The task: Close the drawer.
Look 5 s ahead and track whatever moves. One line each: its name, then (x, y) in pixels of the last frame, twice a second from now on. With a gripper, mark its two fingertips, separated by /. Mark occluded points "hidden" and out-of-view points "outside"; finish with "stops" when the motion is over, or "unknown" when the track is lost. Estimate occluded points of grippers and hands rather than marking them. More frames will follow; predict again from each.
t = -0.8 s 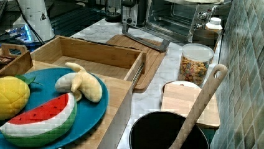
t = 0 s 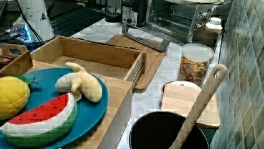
wooden drawer: (91, 62) (91, 62) (91, 62) (91, 62) (91, 62) (90, 63) (85, 67) (80, 71) hidden hidden hidden
black robot gripper: outside outside (133, 26)/(136, 25) (127, 32)/(129, 31) (116, 42)/(118, 42) (110, 48)/(112, 47) (104, 51)/(106, 51) (98, 55)/(100, 54) (92, 60)/(95, 59) (86, 64)/(89, 64) (80, 69)/(83, 68)

